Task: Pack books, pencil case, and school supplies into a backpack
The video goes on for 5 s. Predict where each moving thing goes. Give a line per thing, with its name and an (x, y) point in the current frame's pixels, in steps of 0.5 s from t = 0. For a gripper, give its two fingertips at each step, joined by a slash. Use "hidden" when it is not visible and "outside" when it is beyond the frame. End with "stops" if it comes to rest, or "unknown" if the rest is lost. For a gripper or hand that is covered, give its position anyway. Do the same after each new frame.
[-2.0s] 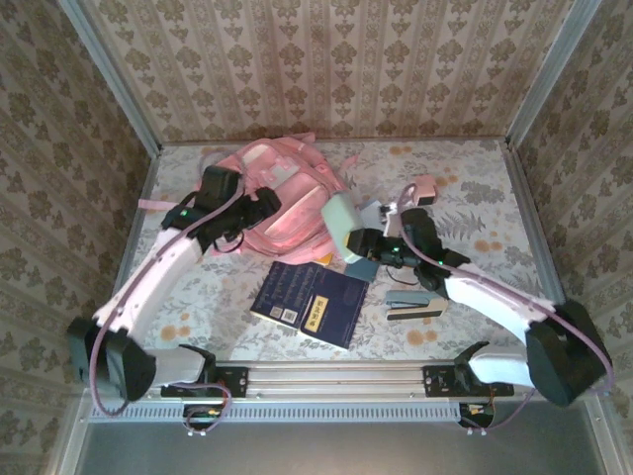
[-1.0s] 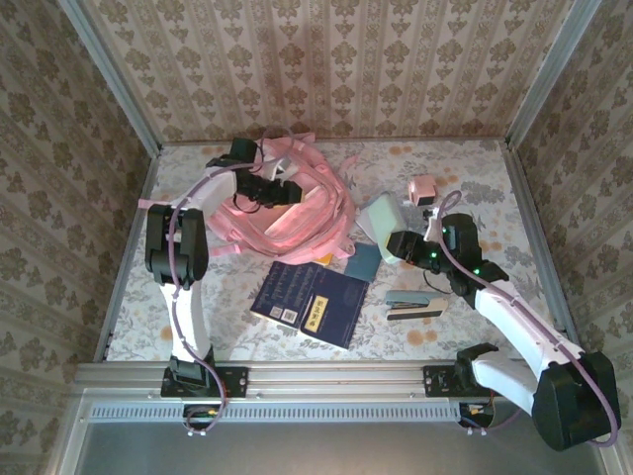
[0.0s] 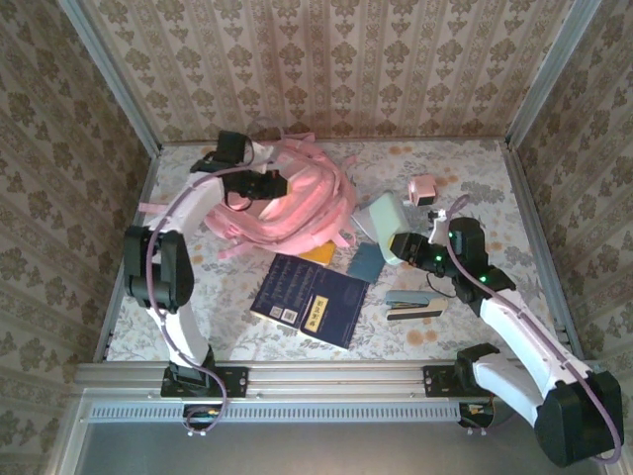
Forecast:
pink backpack: (281, 195) (285, 200) (290, 205) (294, 212) (293, 212) (293, 209) (275, 210) (265, 219) stops
mint green pencil case: (391, 229) (364, 224) (338, 220) (302, 222) hidden hidden hidden hidden hidden hidden hidden
robot's left gripper: (278, 191)/(278, 191) (257, 170)/(258, 169) (252, 159)/(252, 159) (266, 163)/(266, 163) (267, 167)/(267, 167) (253, 160)/(253, 160) (244, 169)/(244, 169) (238, 184)/(238, 184) stops
robot's right gripper: (390, 240)/(399, 243) (387, 234)/(396, 236) (355, 236)/(362, 240) (296, 227)/(305, 233) (255, 215)/(273, 232) (289, 215)/(320, 225) (347, 196)/(382, 201) (395, 209)/(431, 216) (404, 181)/(437, 184) (412, 182)/(444, 185) (407, 188)/(435, 192)

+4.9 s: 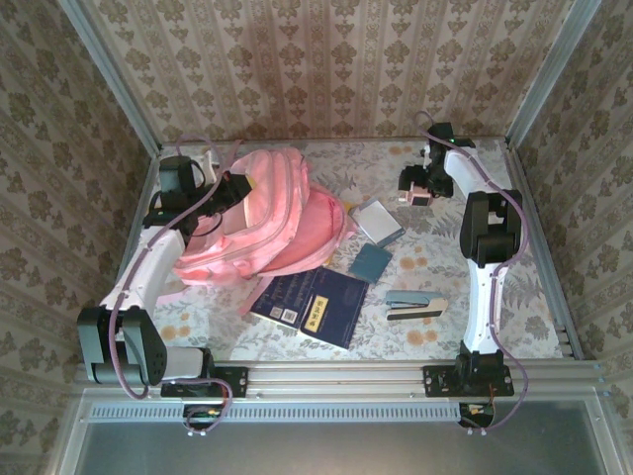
pink backpack: (264, 221) (264, 221) (264, 221) (290, 215) (291, 224) (294, 226) (292, 224) (280, 222) (247, 232) (239, 239) (251, 241)
pink pencil sharpener: (419, 191) (419, 191) (420, 192) (404, 184) (350, 220) hidden hidden hidden hidden hidden hidden
navy book with QR codes: (286, 292) (286, 292) (286, 292) (286, 293) (283, 301) (283, 304) stops
robot's left gripper: (241, 181)/(241, 181) (241, 182)/(242, 181) (242, 182)/(242, 182) (247, 171)/(247, 171) (257, 181)/(257, 181) (262, 179)/(262, 179) (261, 178)/(261, 178) (229, 179)/(229, 179) (186, 187)/(186, 187) (224, 201)/(224, 201) (233, 200)/(233, 200)
robot's right gripper: (406, 188)/(435, 192) (412, 189)/(437, 193) (415, 190)/(435, 194) (402, 185)/(423, 191) (352, 224)/(370, 225) (310, 218)/(328, 222) (264, 200)/(289, 215) (284, 199)/(313, 205) (365, 211)/(398, 217) (402, 282)/(436, 298) (409, 296)/(436, 322)

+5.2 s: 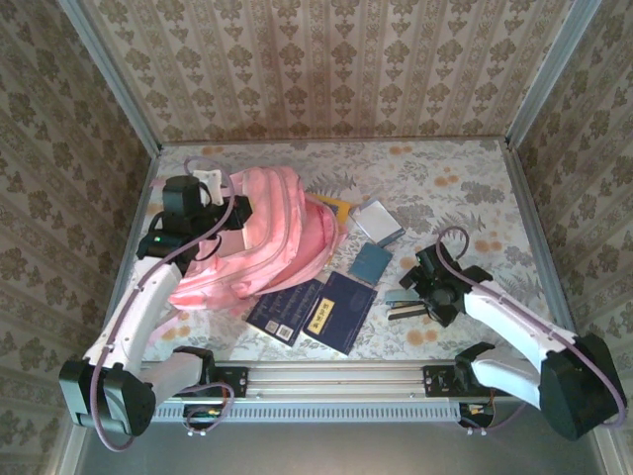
pink backpack: (255, 241) (255, 241) (256, 241) (257, 241) (266, 238) (290, 230) (277, 215) (289, 220) (298, 225) (297, 230) (286, 226)
light blue stapler: (414, 303) (408, 293) (403, 286) (402, 285) (404, 279) (408, 264) (418, 254) (396, 239) (379, 227) hidden hidden
navy book with QR codes: (285, 308) (285, 308) (286, 308) (287, 309) (290, 310) (300, 313) stops
navy book with yellow label: (339, 313) (339, 313) (340, 313) (340, 314) (345, 316) (356, 321) stops
robot's left gripper: (236, 201)/(236, 201) (235, 201)/(235, 201) (237, 202)/(237, 202) (238, 203)/(239, 203) (239, 203)/(239, 203) (239, 184)/(239, 184) (222, 169)/(222, 169) (227, 164)/(227, 164) (249, 178)/(249, 178) (256, 178)/(256, 178) (257, 173)/(257, 173)
robot's right gripper: (409, 285)/(436, 310) (396, 261)/(424, 283) (396, 264)/(422, 286) (398, 268)/(418, 284) (403, 260)/(419, 274) (410, 241)/(425, 255) (417, 225)/(434, 237) (413, 211)/(428, 222) (360, 196)/(375, 207) (304, 209)/(317, 222) (263, 207)/(283, 231)

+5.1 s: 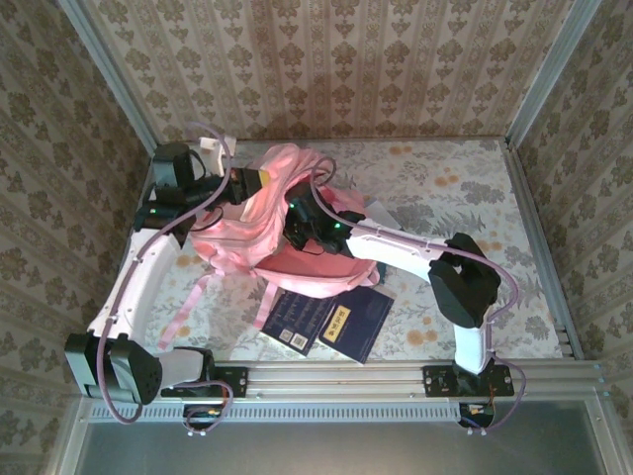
pink backpack: (284, 225) (277, 220) (253, 220) (242, 222) (242, 222) (242, 223) (242, 224) (258, 214) (287, 227) (295, 238) (294, 237)
teal wallet: (370, 264) (370, 264) (370, 264) (370, 264) (370, 264) (373, 263) (376, 261) (403, 244) (419, 232) (365, 240) hidden
robot's left gripper: (256, 171)/(256, 171) (224, 174)/(225, 174) (208, 181)/(208, 181) (198, 186)/(199, 186) (199, 186)/(199, 186) (201, 186)/(201, 186) (207, 187)/(207, 187) (214, 170)/(215, 170) (251, 177)/(251, 177) (259, 189)/(259, 189) (260, 186)/(260, 186)
robot's right gripper: (261, 206)/(282, 229) (292, 204)/(324, 212) (358, 233)/(396, 235) (361, 257)/(397, 257) (355, 260)/(389, 262) (355, 261)/(383, 266) (365, 256)/(390, 262) (394, 234)/(421, 244) (414, 217)/(441, 227) (354, 227)/(374, 238) (306, 221)/(323, 237)

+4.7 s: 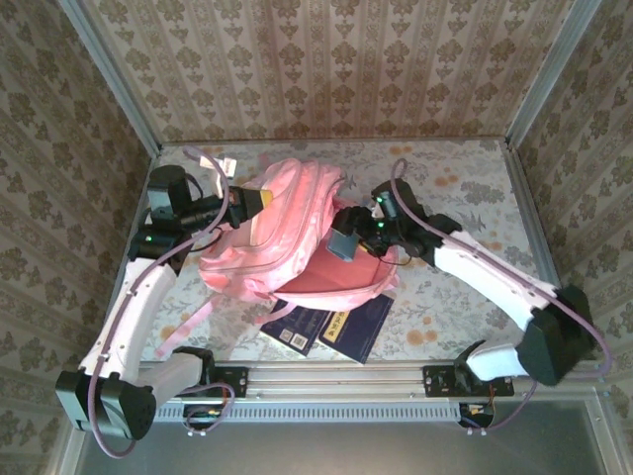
pink backpack: (295, 237) (293, 237) (289, 235) (281, 227) (264, 225) (246, 225) (233, 231) (223, 240) stops
robot's left gripper: (259, 187)/(260, 187) (258, 185)/(258, 185) (257, 180)/(257, 180) (234, 177)/(234, 177) (215, 181)/(216, 181) (206, 187)/(207, 187) (194, 193)/(194, 193) (201, 201)/(220, 192) (257, 192)/(281, 188) (283, 216)/(304, 213) (315, 224)/(331, 223)
robot's right gripper: (334, 225)/(352, 238) (275, 231)/(292, 247) (246, 232)/(269, 254) (264, 227)/(290, 243) (336, 213)/(366, 225) (357, 250)/(392, 251) (362, 241)/(398, 241) (380, 204)/(410, 214) (373, 210)/(401, 221) (361, 233)/(390, 242) (387, 209)/(415, 222)

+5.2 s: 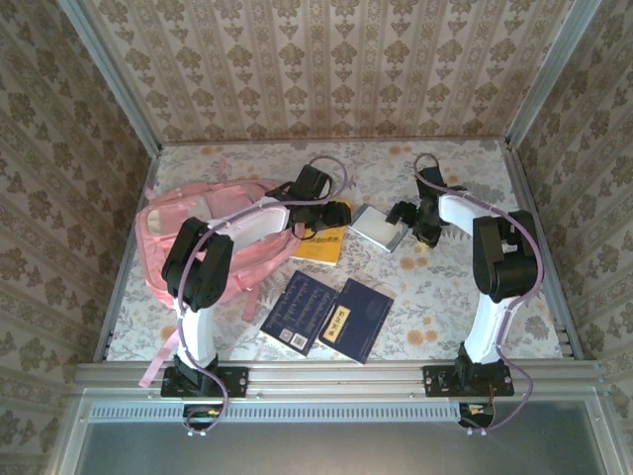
small white and grey notebook: (379, 228) (378, 229) (376, 227) (373, 224) (371, 224) (380, 218) (370, 210) (361, 210) (358, 209) (352, 207) (344, 203)
robot's left gripper: (320, 217)/(336, 215) (338, 201)/(353, 200) (343, 202)/(359, 200) (342, 202)/(357, 200) (342, 202)/(355, 199) (321, 188)/(340, 184) (310, 204)/(329, 198) (324, 206)/(336, 198) (329, 192)/(333, 187) (320, 183)/(321, 180) (314, 184)/(316, 181)
robot's right gripper: (392, 223)/(419, 239) (395, 218)/(414, 238) (388, 211)/(403, 233) (386, 209)/(397, 228) (384, 217)/(386, 221) (391, 211)/(392, 213) (384, 197)/(385, 198) (376, 200)/(377, 201) (374, 197)/(375, 198) (373, 198)/(389, 219) (357, 199)/(368, 223)

